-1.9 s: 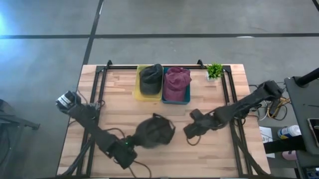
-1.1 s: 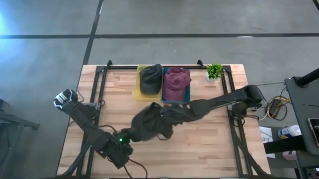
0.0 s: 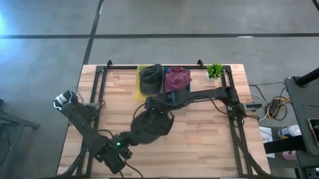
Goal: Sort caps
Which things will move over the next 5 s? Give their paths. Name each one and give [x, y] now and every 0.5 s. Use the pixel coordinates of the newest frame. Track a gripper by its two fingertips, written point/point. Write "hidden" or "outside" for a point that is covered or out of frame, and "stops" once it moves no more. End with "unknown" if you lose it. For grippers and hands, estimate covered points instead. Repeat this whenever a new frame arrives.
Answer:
dark gray cap: [151, 127] [149, 124] [148, 126] [131, 134] [142, 119] [143, 118] [143, 118] [144, 117] [147, 118] [150, 120] [152, 122]
robot's left gripper: [139, 132]/[139, 132] [140, 129]/[140, 129] [137, 131]/[136, 131] [123, 138]/[123, 138] [133, 127]/[133, 127] [130, 127]/[130, 127] [131, 126]/[131, 126] [132, 125]/[132, 125] [135, 125]/[135, 125] [142, 124]/[142, 124] [149, 127]/[149, 127]
robot's right gripper: [150, 117]/[152, 110] [155, 123]/[157, 116] [156, 115]/[158, 108] [165, 125]/[168, 119] [165, 125]/[169, 120] [167, 108]/[171, 105] [164, 113]/[167, 111] [163, 113]/[167, 110] [163, 112]/[165, 110] [159, 114]/[159, 114] [153, 125]/[153, 125]

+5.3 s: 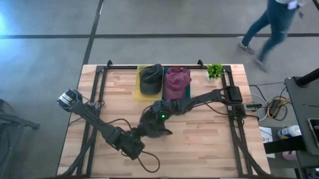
dark gray cap: [154, 123] [154, 121] [155, 119] [155, 119] [157, 121] [155, 116] [152, 101] [152, 86] [151, 85] stops
robot's left gripper: [148, 128]/[148, 128] [148, 128]/[148, 128] [147, 126]/[147, 126] [148, 126]/[148, 126] [150, 127]/[150, 127] [150, 126]/[150, 126] [150, 115]/[150, 115] [146, 94]/[146, 94] [144, 88]/[144, 88] [145, 90]/[146, 90] [150, 97]/[153, 96]
robot's right gripper: [149, 128]/[149, 128] [151, 129]/[152, 127] [154, 130]/[154, 124] [162, 119]/[163, 114] [160, 127]/[161, 125] [161, 121]/[161, 116] [174, 97]/[176, 94] [177, 94]/[180, 92] stops

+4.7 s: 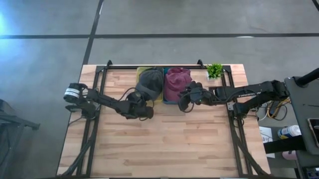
robot's left gripper: [147, 93]/[148, 91] [150, 96]/[152, 96] [141, 96]/[144, 99] [142, 96]/[141, 100] [145, 95]/[145, 97] [151, 97]/[151, 98] [149, 93]/[150, 95] [146, 97]/[147, 99] [154, 99]/[155, 101] [157, 96]/[158, 98] [150, 99]/[151, 101]

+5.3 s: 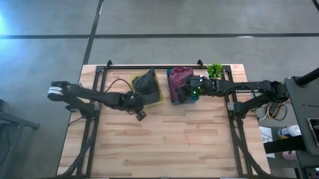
dark gray cap: [148, 88] [148, 88] [148, 88] [148, 88] [148, 90] [149, 102] [151, 114] stops
black cap: [146, 88] [146, 88] [146, 88] [146, 88] [146, 90] [148, 100] [150, 110] stops
yellow bin: [147, 89] [147, 89] [147, 89] [147, 89] [147, 92] [148, 102] [149, 112] [150, 113] stops
robot's left gripper: [143, 105]/[145, 107] [144, 93]/[145, 94] [152, 108]/[153, 110] [146, 102]/[147, 104] [144, 105]/[145, 107] [135, 124]/[135, 124] [133, 128]/[133, 128] [131, 127]/[131, 127] [133, 128]/[133, 128] [135, 128]/[135, 128] [137, 129]/[137, 129]
robot's right gripper: [175, 91]/[176, 90] [169, 93]/[171, 92] [167, 93]/[168, 92] [167, 93]/[168, 92] [167, 93]/[168, 92] [162, 92]/[163, 91] [167, 99]/[168, 97] [166, 103]/[166, 102] [163, 108]/[163, 106] [163, 107]/[163, 105] [167, 103]/[166, 99]

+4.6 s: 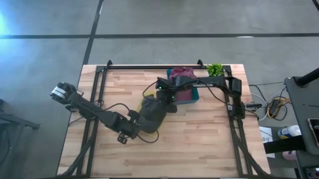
dark gray cap: [152, 115] [153, 113] [154, 111] [155, 103] [159, 93] [163, 88] [162, 85] [160, 86] stops
black cap: [151, 111] [152, 110] [153, 109] [153, 101] [158, 90] [163, 85] [162, 83] [160, 85] stops
yellow bin: [152, 113] [152, 112] [153, 111] [153, 104] [158, 93] [162, 87] [161, 84] [159, 86] stops
maroon cap: [182, 84] [182, 84] [182, 84] [182, 83] [186, 83] [194, 84] [195, 84] [193, 87] [192, 88] stops
teal bin: [182, 86] [182, 86] [183, 86] [183, 85] [187, 85] [193, 86] [194, 87] [192, 90] stops
robot's left gripper: [135, 128]/[135, 128] [138, 129]/[138, 129] [141, 130]/[141, 130] [144, 124]/[144, 124] [148, 110]/[148, 110] [151, 106]/[151, 106] [153, 104]/[153, 104] [152, 103]/[151, 106] [150, 103]/[149, 105] [147, 100]/[147, 102] [145, 99]/[145, 101]
robot's right gripper: [164, 107]/[163, 104] [166, 102]/[166, 99] [164, 103]/[164, 97] [169, 101]/[167, 93] [180, 101]/[181, 93] [193, 108]/[195, 101] [190, 108]/[190, 100] [182, 110]/[181, 105] [181, 111]/[180, 108] [181, 108]/[180, 107] [178, 110]/[178, 109]

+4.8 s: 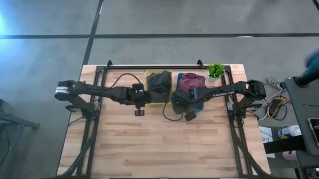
dark gray cap: [159, 87] [159, 87] [159, 87] [156, 87] [151, 87] [151, 85] [153, 84] [153, 84] [153, 84] [156, 82] [160, 80]
black cap: [159, 86] [159, 86] [159, 86] [156, 86] [150, 86] [150, 85] [152, 83] [152, 83] [152, 83] [155, 81] [159, 79]
yellow bin: [159, 87] [159, 87] [159, 87] [156, 87] [151, 88] [151, 87] [153, 84] [153, 84] [154, 84] [156, 83] [159, 81]
maroon cap: [191, 89] [190, 88] [190, 88] [186, 86] [180, 84] [181, 82] [185, 81] stops
teal bin: [190, 92] [190, 91] [190, 90] [186, 89] [181, 88] [181, 86] [185, 83] stops
robot's left gripper: [145, 99]/[145, 101] [143, 99]/[143, 101] [141, 99]/[141, 102] [140, 99]/[140, 102] [130, 100]/[131, 102] [130, 92]/[131, 93] [138, 87]/[139, 89] [133, 82]/[133, 84] [132, 81]/[133, 82] [137, 79]/[138, 80] [141, 73]/[142, 75]
robot's right gripper: [179, 108]/[178, 108] [181, 111]/[180, 107] [180, 111]/[179, 108] [180, 105]/[180, 105] [176, 105]/[176, 105] [174, 104]/[174, 104] [174, 101]/[174, 99] [174, 98]/[173, 94] [202, 94]/[204, 92] [202, 92]/[202, 92] [199, 91]/[199, 91]

